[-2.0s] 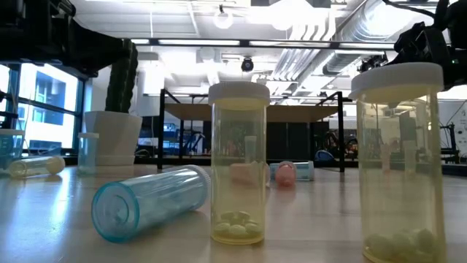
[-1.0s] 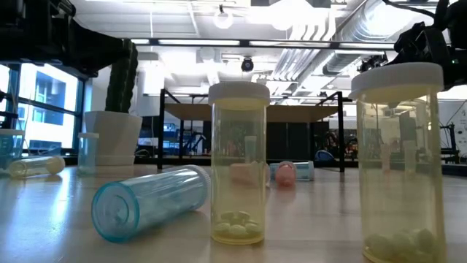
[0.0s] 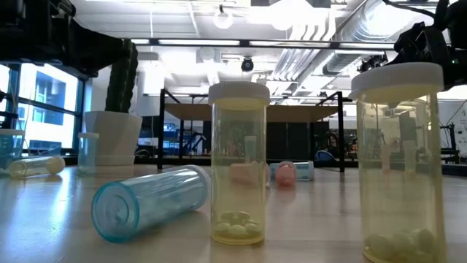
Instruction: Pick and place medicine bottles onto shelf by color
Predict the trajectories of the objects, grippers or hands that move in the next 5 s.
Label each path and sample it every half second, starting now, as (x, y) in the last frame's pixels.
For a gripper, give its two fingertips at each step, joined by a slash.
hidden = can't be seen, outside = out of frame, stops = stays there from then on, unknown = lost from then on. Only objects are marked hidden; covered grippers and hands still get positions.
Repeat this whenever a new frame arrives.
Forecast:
light blue pill bottle with white cap: (88, 153) (88, 153) (88, 153) (88, 153) (88, 153) (88, 153) (88, 153) (88, 153) (88, 153) (88, 153) (119, 120)
robot's left gripper: (131, 53)/(125, 46) (131, 56)/(129, 49) (128, 32)/(125, 20) (135, 23)/(132, 12) (129, 75)/(122, 65) (117, 102)/(110, 94) (110, 121)/(104, 116) (102, 138)/(96, 134) (99, 146)/(93, 145) (98, 146)/(95, 145) (103, 141)/(99, 140)

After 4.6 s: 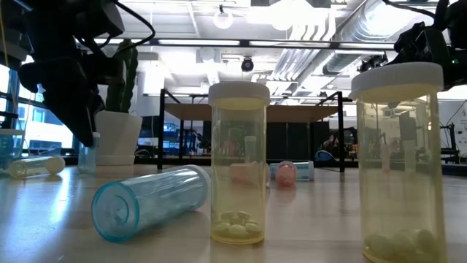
light blue pill bottle with white cap: (88, 153) (126, 112) (171, 59) (180, 20) (195, 45) (201, 83) (195, 96) (193, 101) stops
robot's left gripper: (98, 146)/(95, 145) (113, 131)/(109, 129) (176, 51)/(175, 50) (177, 12)/(180, 13) (192, 37)/(194, 37) (198, 76)/(201, 76) (193, 93)/(196, 92) (191, 96)/(194, 96) (191, 96)/(195, 96) (192, 91)/(197, 90) (196, 71)/(200, 68)

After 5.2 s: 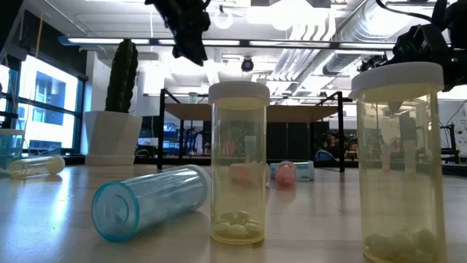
blue pill bottle with dark pills: (250, 153) (250, 153) (250, 153) (250, 153) (250, 153) (250, 153) (250, 153) (250, 153) (252, 146) (260, 113) (268, 80)
robot's left gripper: (201, 63)/(204, 58) (196, 67)/(198, 62) (200, 72)/(201, 66) (209, 62)/(208, 55) (203, 72)/(202, 65) (195, 77)/(192, 69) (192, 85)/(191, 79) stops
robot's right gripper: (356, 81)/(352, 91) (356, 81)/(352, 91) (353, 74)/(351, 84) (351, 32)/(347, 45) (317, 52)/(315, 64) (289, 80)/(285, 88) (258, 107)/(255, 111) (252, 130)/(248, 133) (250, 143)/(247, 144) (251, 143)/(249, 144) (254, 83)/(254, 85)

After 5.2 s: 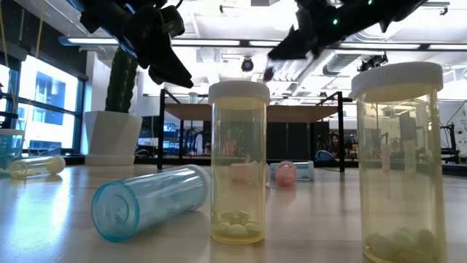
blue pill bottle with dark pills: (271, 67) (305, 45) (304, 80) (302, 99) (304, 103) stops
robot's left gripper: (192, 85)/(190, 79) (192, 85)/(191, 79) (192, 85)/(191, 79) (192, 85)/(191, 79) (192, 85)/(191, 79) (191, 85)/(190, 79) (191, 85)/(190, 79) (192, 86)/(190, 80) (212, 74)/(207, 69) (235, 109)/(225, 111) (242, 135)/(231, 139)
robot's right gripper: (269, 56)/(271, 58) (302, 37)/(306, 38) (298, 75)/(303, 76) (298, 94)/(302, 96) (297, 99)/(301, 100) (297, 103)/(303, 104) (296, 100)/(303, 101) (300, 76)/(307, 78) (307, 40)/(312, 46) (311, 39)/(316, 45) (313, 42)/(318, 48)

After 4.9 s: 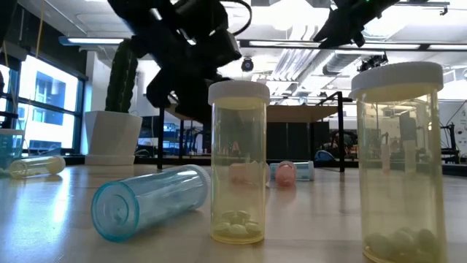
pink pill bottle with white cap: (250, 174) (250, 174) (251, 174) (253, 174) (248, 166) (245, 140) (246, 107) (262, 85) (273, 62) (272, 57) (271, 53)
robot's left gripper: (243, 131)/(232, 134) (243, 159)/(230, 164) (241, 171)/(228, 175) (239, 171)/(233, 173) (229, 170)/(223, 171) (235, 132)/(229, 132) (239, 109)/(233, 105) (251, 100)/(248, 97) (264, 72)/(264, 69) (264, 63)/(266, 60) (263, 58)/(265, 56)
robot's right gripper: (313, 42)/(318, 48) (313, 43)/(318, 49) (316, 46)/(321, 53) (313, 42)/(317, 50) (310, 37)/(313, 45) (308, 23)/(309, 33) (307, 22)/(304, 33) (287, 32)/(281, 42) (277, 34)/(272, 42) (272, 34)/(270, 41) (277, 23)/(275, 31)

